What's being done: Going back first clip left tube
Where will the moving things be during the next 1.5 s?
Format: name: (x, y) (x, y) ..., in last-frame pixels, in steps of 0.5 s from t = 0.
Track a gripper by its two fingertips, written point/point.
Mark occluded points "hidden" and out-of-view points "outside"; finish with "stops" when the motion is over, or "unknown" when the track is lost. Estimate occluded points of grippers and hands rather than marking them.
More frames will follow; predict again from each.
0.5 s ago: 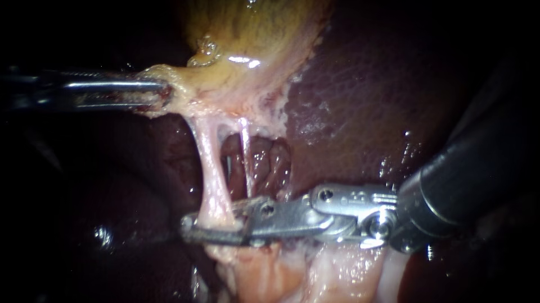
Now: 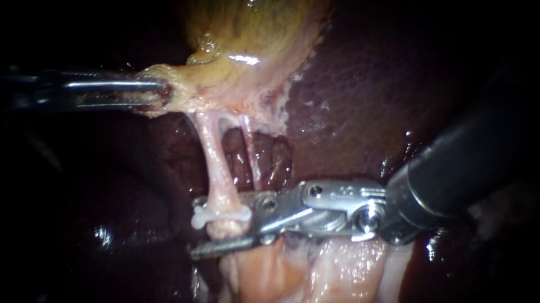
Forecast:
left gripper: (171, 90)/(167, 98) (171, 90)/(167, 98) (177, 90)/(173, 97) (186, 89)/(182, 97)
right gripper: (195, 201)/(188, 252) (256, 150)/(251, 203) (331, 140)/(332, 196) (341, 139)/(343, 194)

